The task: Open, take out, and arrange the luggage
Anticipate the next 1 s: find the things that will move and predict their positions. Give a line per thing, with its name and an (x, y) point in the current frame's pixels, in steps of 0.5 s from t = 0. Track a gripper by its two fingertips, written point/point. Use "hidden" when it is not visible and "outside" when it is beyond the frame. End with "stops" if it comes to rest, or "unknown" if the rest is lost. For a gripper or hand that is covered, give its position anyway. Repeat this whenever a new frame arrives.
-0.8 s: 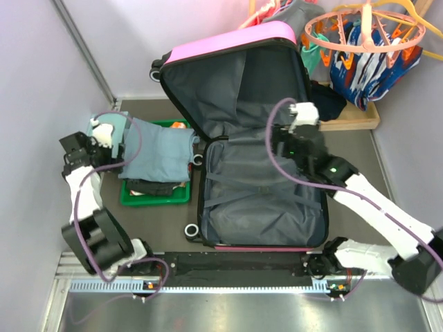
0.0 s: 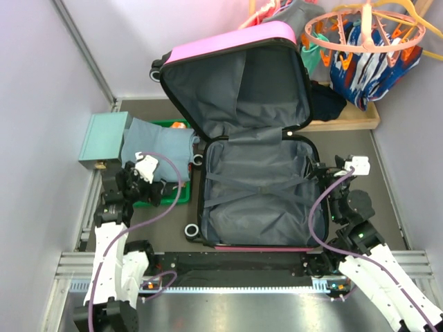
robot's left gripper: (143, 178)/(164, 189) (135, 174)/(158, 178) (134, 173)/(158, 178)

